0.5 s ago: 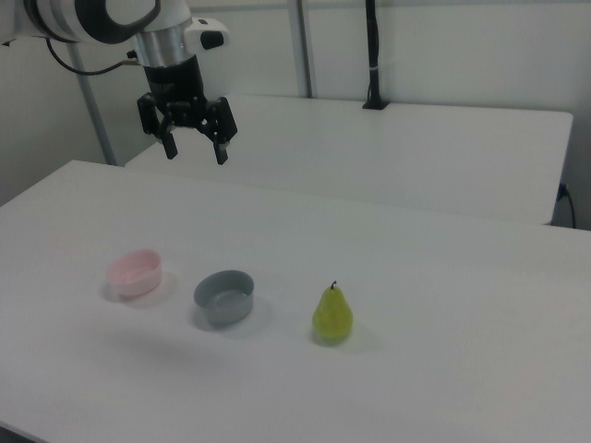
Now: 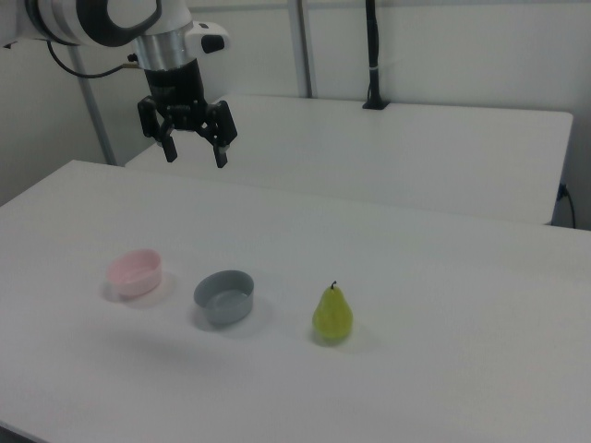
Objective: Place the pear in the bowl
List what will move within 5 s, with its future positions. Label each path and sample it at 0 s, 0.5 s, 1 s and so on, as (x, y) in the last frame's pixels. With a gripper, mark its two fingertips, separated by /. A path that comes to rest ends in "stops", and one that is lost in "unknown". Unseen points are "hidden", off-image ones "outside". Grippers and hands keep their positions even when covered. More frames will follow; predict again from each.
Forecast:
green pear: (332, 315) (332, 315) (332, 315) (332, 315) (332, 315) (332, 315) (332, 315) (332, 315) (319, 296) (301, 272) (271, 243)
gripper: (221, 165)/(176, 160) (222, 165)/(176, 160) (235, 165)/(186, 165) (260, 171)/(207, 174) (310, 197)/(259, 200) (341, 240)/(293, 236) (362, 292)/(318, 284) (360, 308)/(318, 298) (350, 314)/(323, 307) (332, 291)/(304, 284) (291, 233)/(261, 227)

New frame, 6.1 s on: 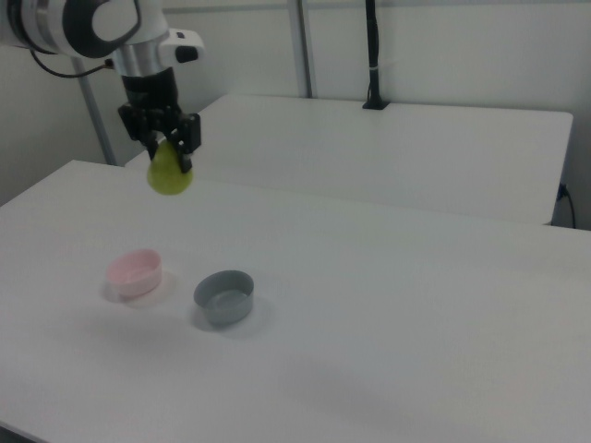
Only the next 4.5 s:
green pear: (170, 168) (158, 194) (145, 220) (133, 245) (134, 258) (134, 262) stops
gripper: (185, 169)/(159, 163) (146, 180)/(122, 174) (145, 217)/(122, 212) (145, 244)/(122, 241) (147, 257)/(124, 254) (154, 253)/(121, 247) (158, 226)/(124, 221) (166, 201)/(132, 194) (192, 182)/(157, 174) (219, 179)/(173, 173)

